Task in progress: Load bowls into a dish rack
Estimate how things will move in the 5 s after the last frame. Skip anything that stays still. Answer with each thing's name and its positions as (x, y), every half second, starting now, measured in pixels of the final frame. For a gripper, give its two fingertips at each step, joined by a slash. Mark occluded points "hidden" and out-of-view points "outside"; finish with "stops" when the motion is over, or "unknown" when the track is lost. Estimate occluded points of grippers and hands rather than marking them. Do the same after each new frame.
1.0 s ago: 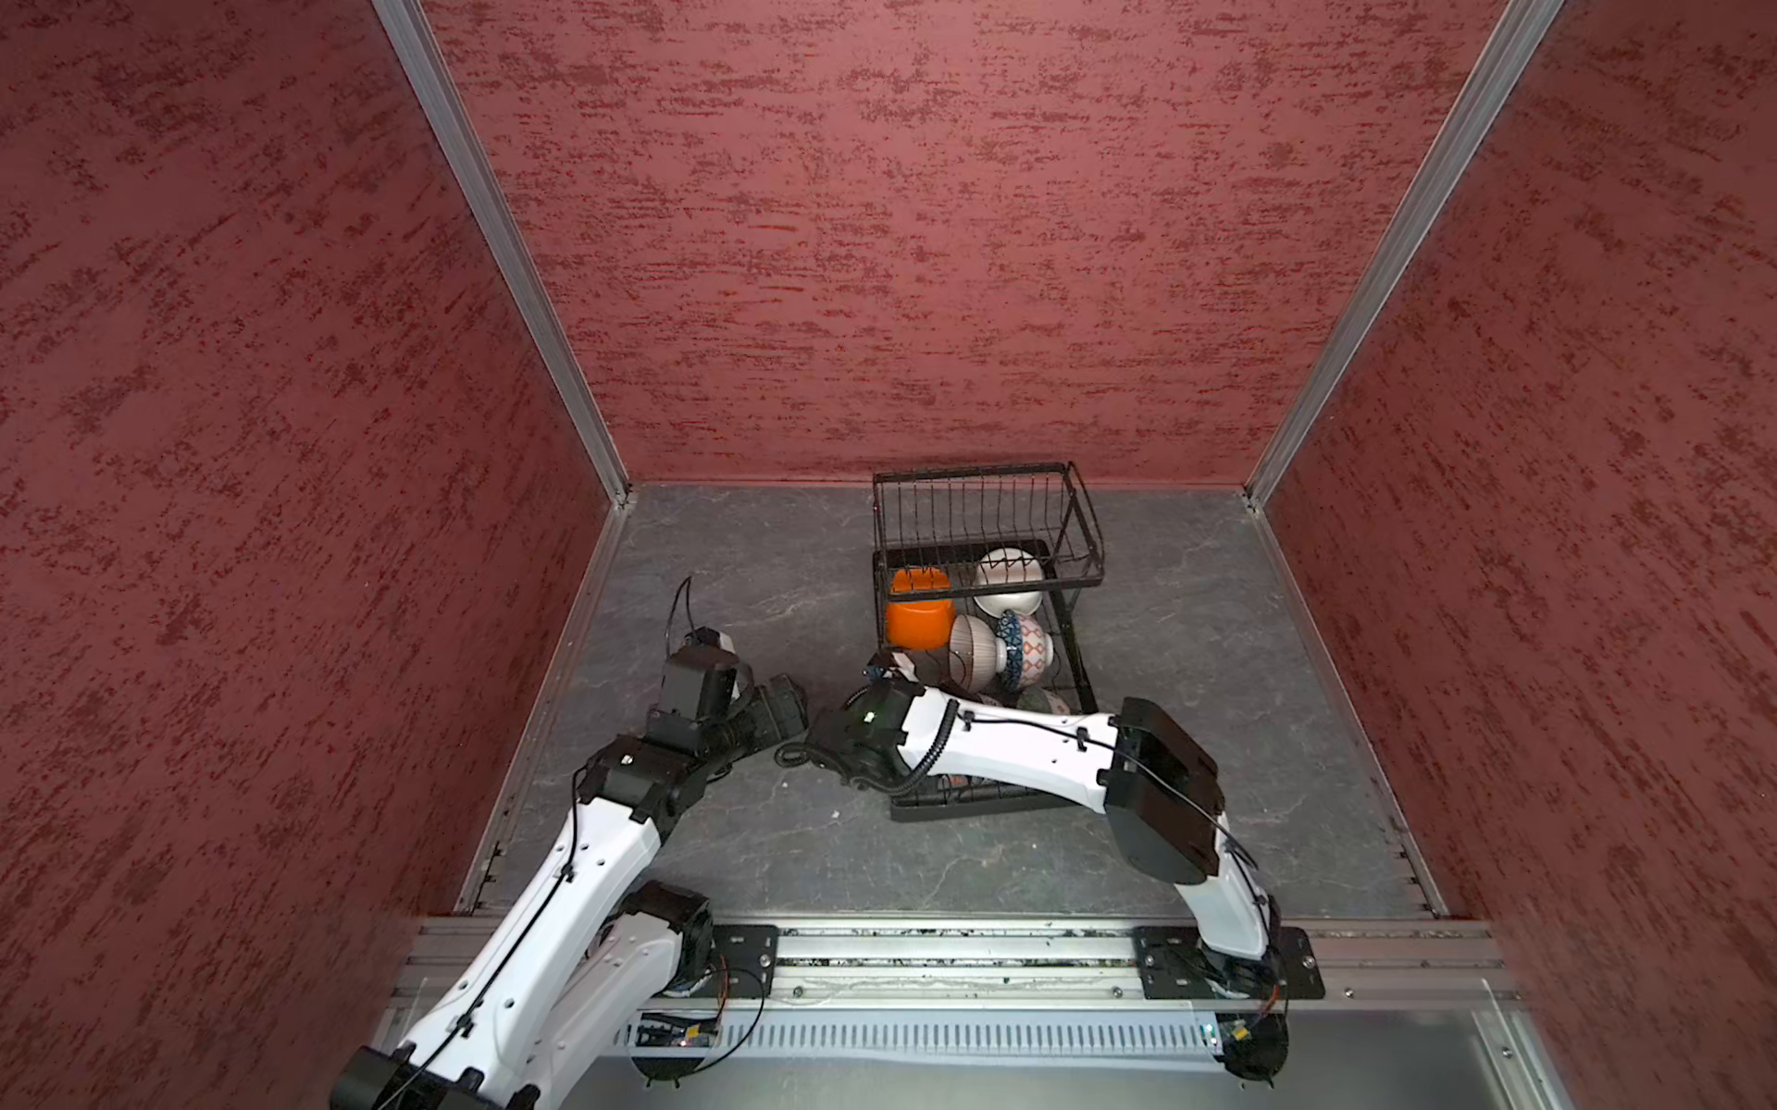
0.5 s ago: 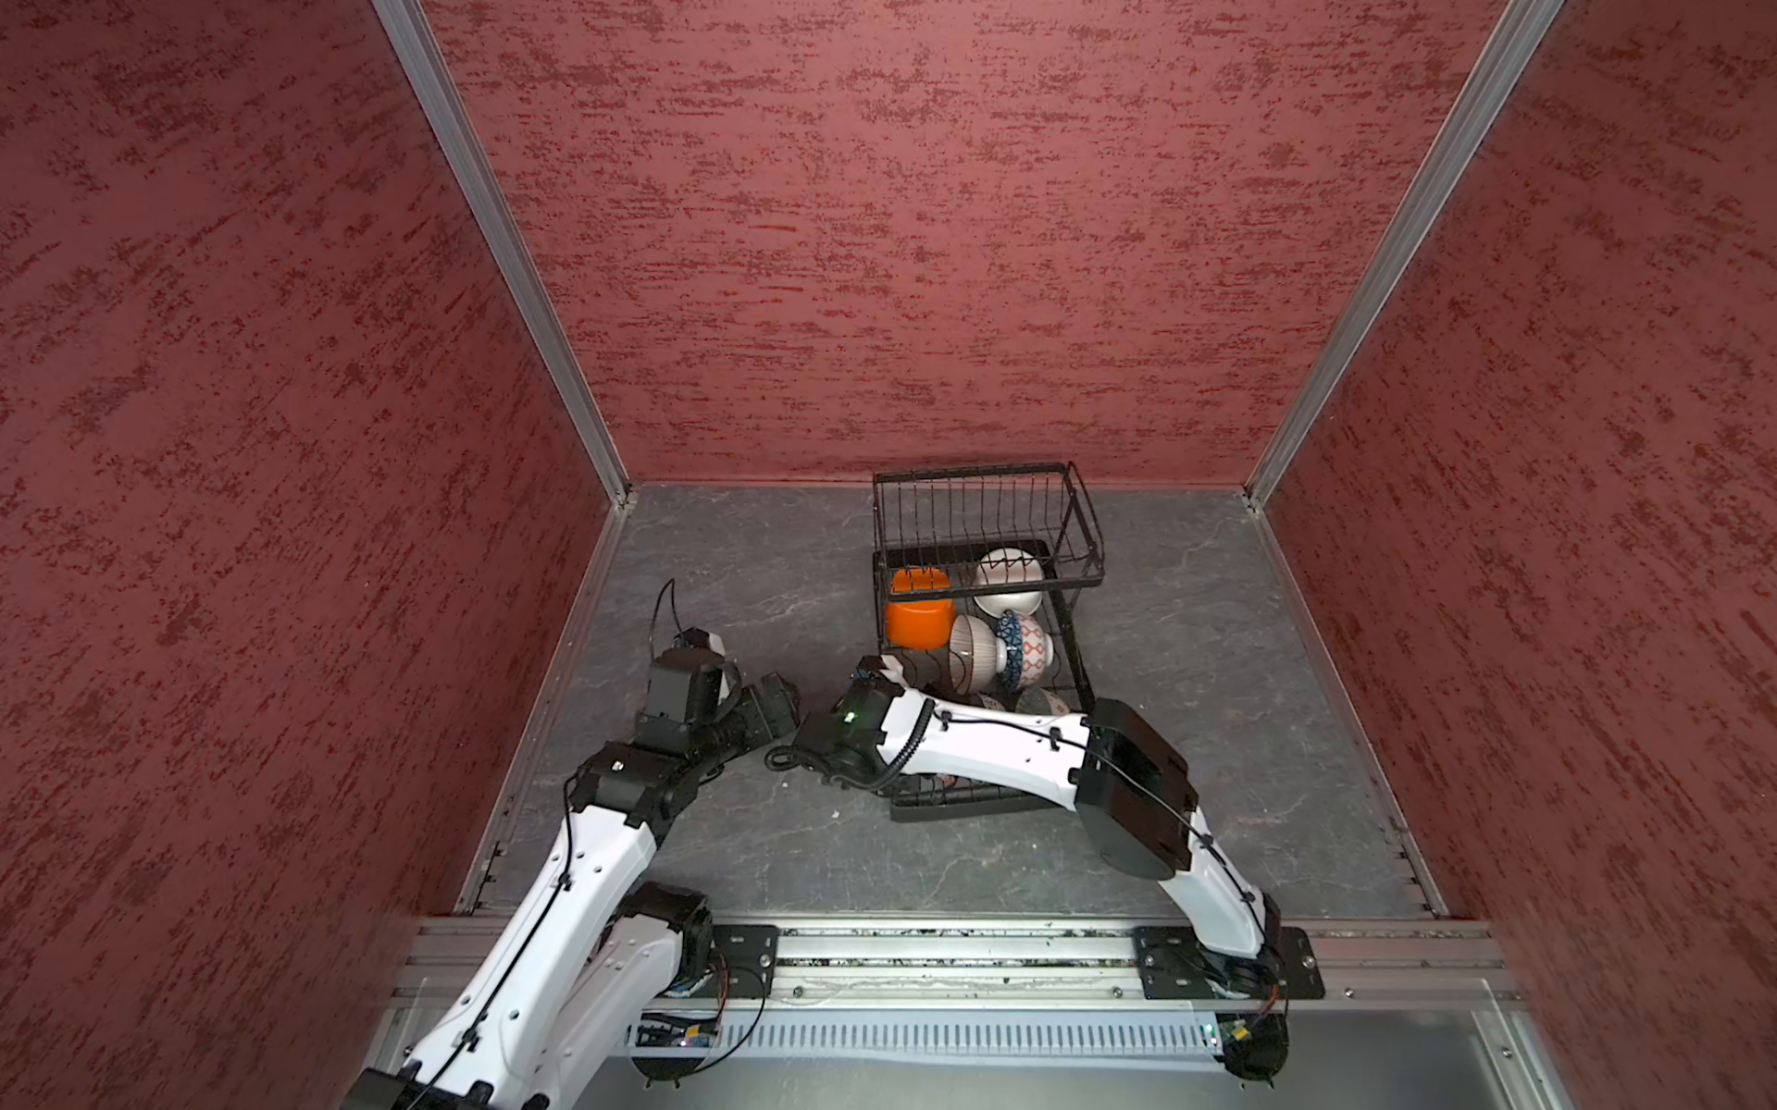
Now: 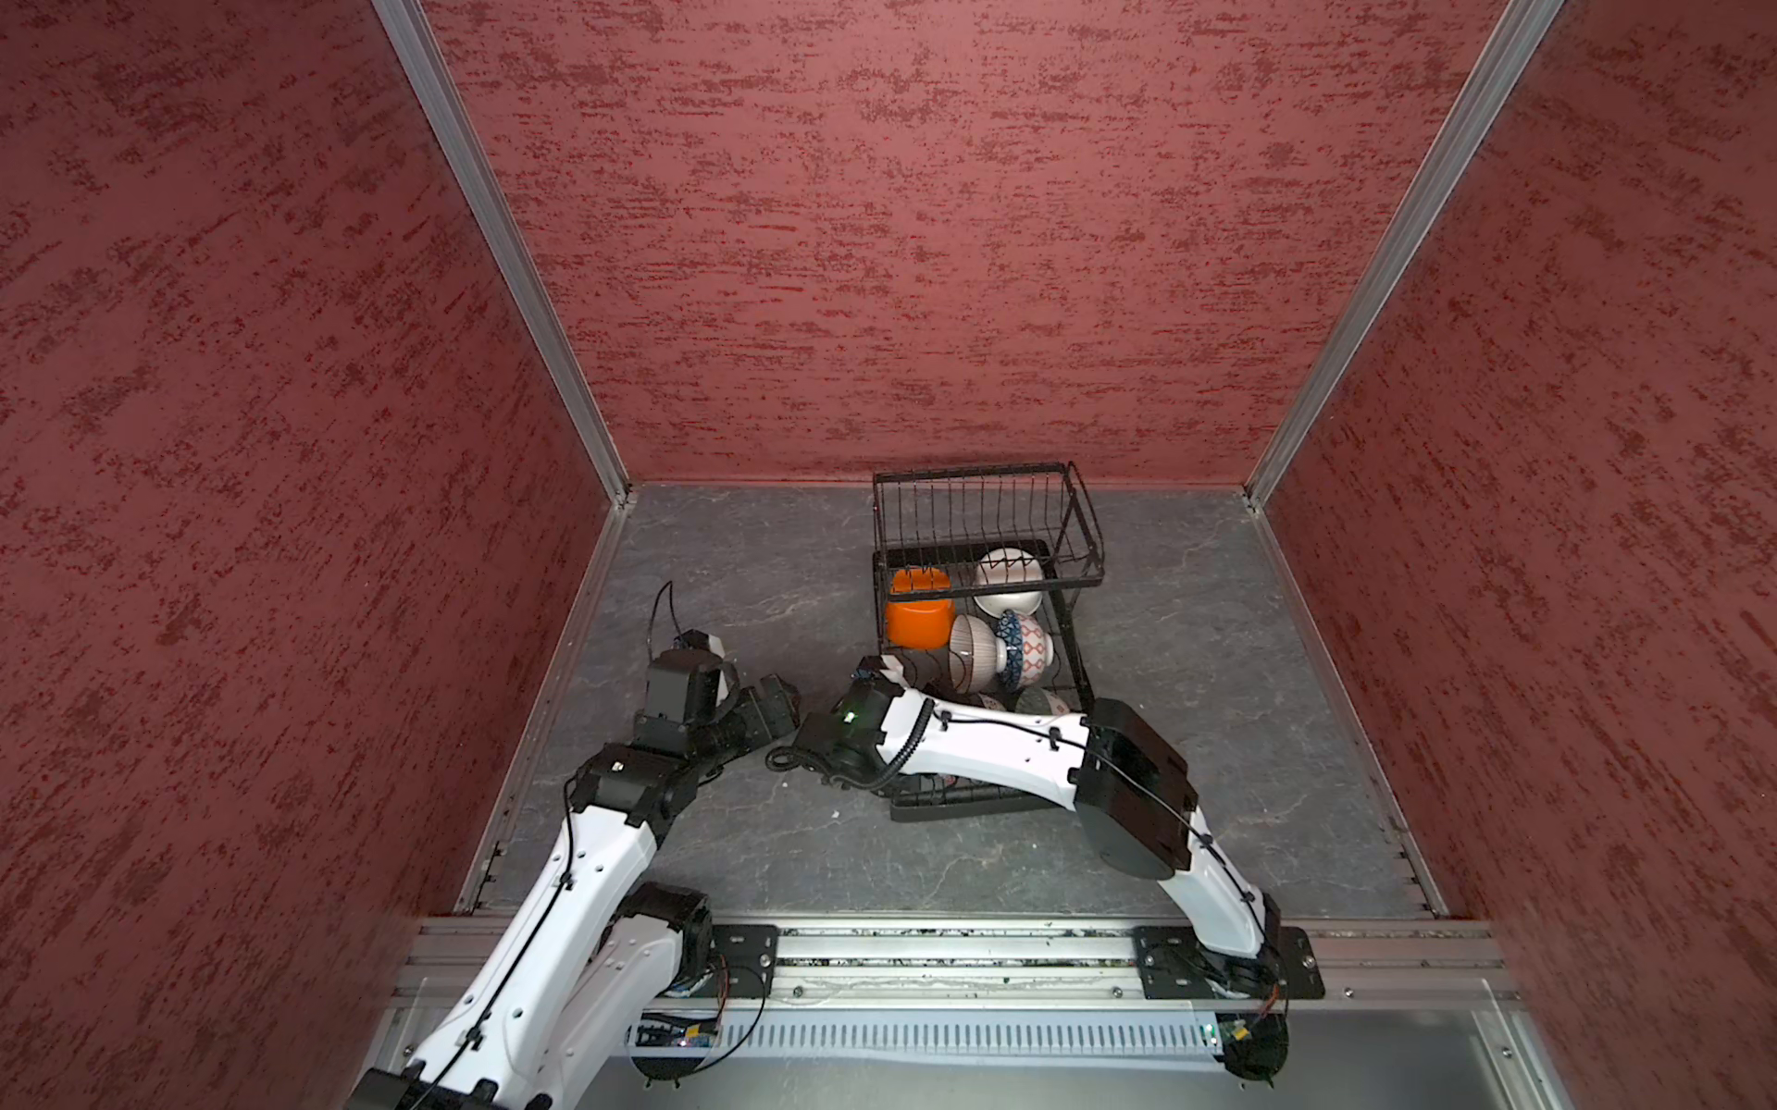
robot's left gripper: (736, 722)/(797, 694) (737, 723)/(797, 695) (737, 723)/(797, 694) (731, 722)/(792, 692) (723, 718)/(784, 687) (723, 718)/(784, 687) (731, 719)/(792, 690) (728, 710)/(790, 680) (692, 706)/(753, 667) (644, 705)/(707, 662) (632, 706)/(699, 672)
robot's right gripper: (965, 702)/(967, 699) (969, 702)/(971, 699) (960, 699)/(962, 697) (953, 699)/(955, 696) (936, 701)/(939, 696) (924, 713)/(933, 698) (899, 700)/(922, 674) (934, 687)/(981, 656) (1047, 672)/(1113, 658) (1132, 652)/(1209, 663) (1168, 639)/(1240, 656)

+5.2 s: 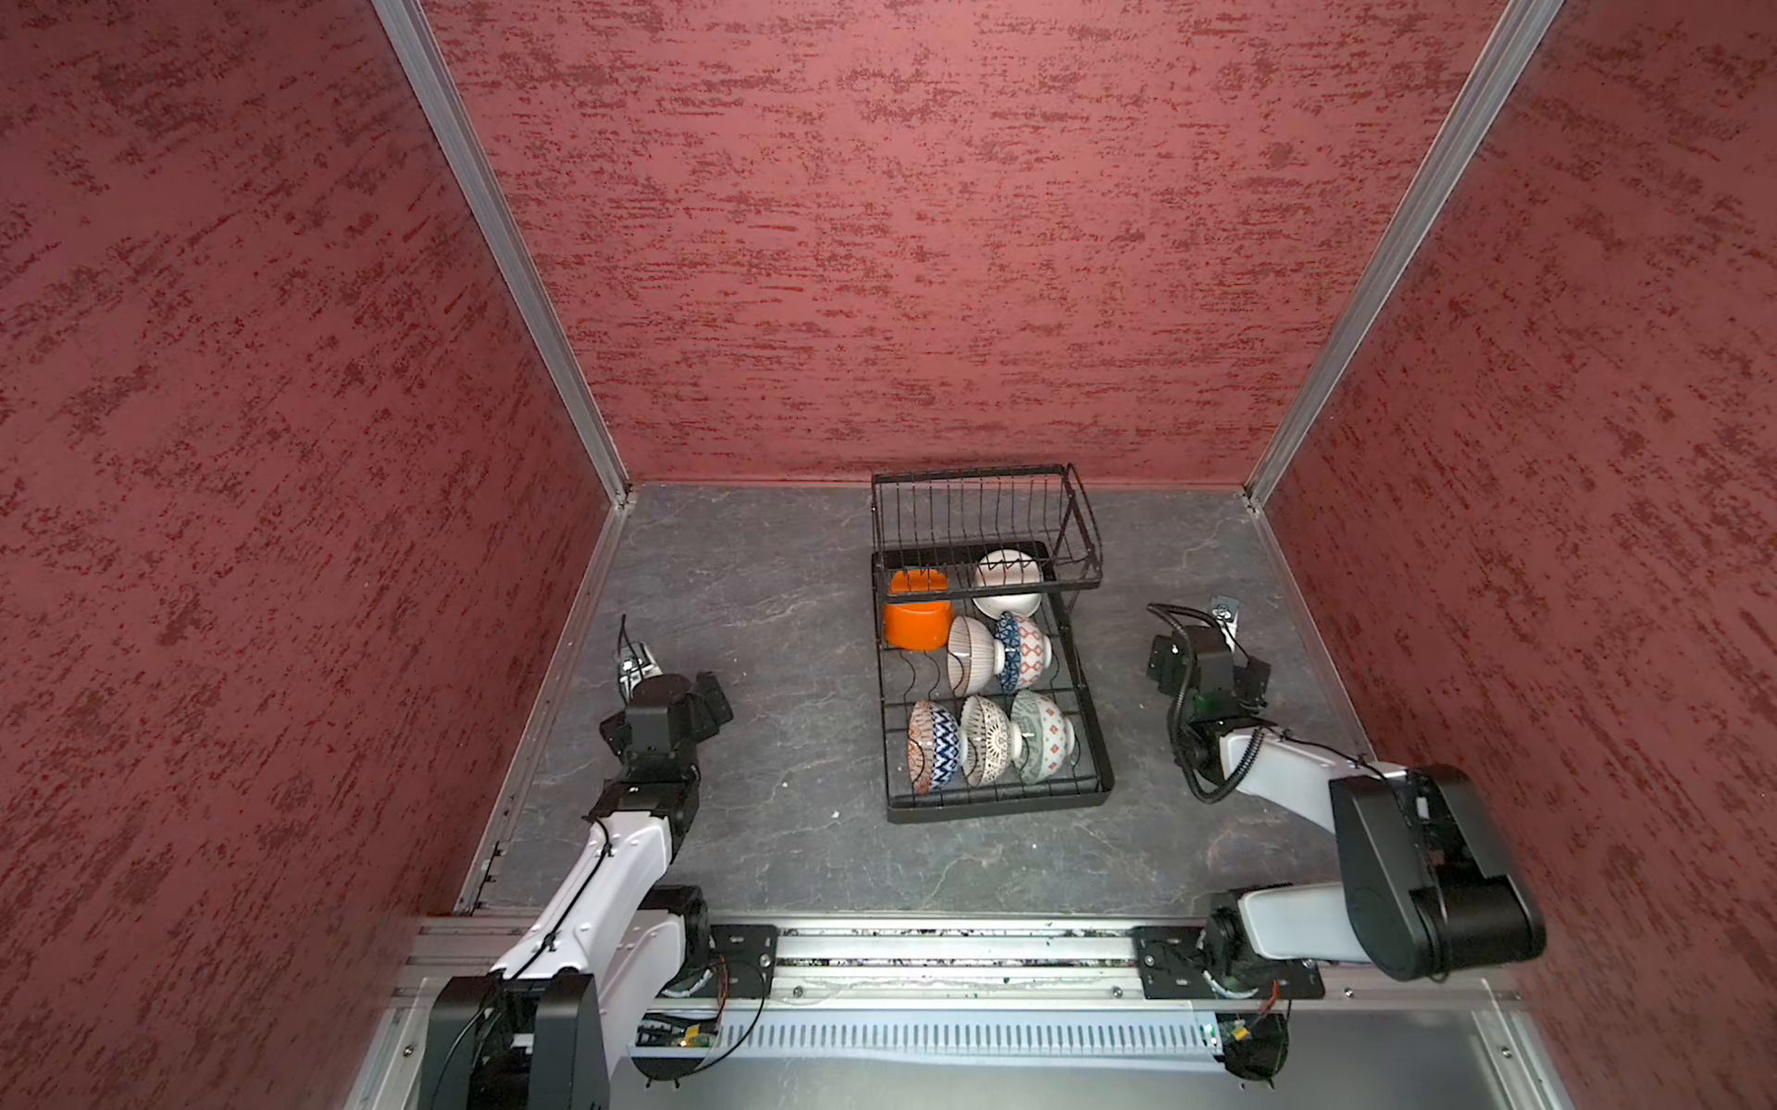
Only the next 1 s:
robot's left gripper: (633, 708)/(701, 677) (644, 670)/(712, 647) (673, 621)/(738, 608)

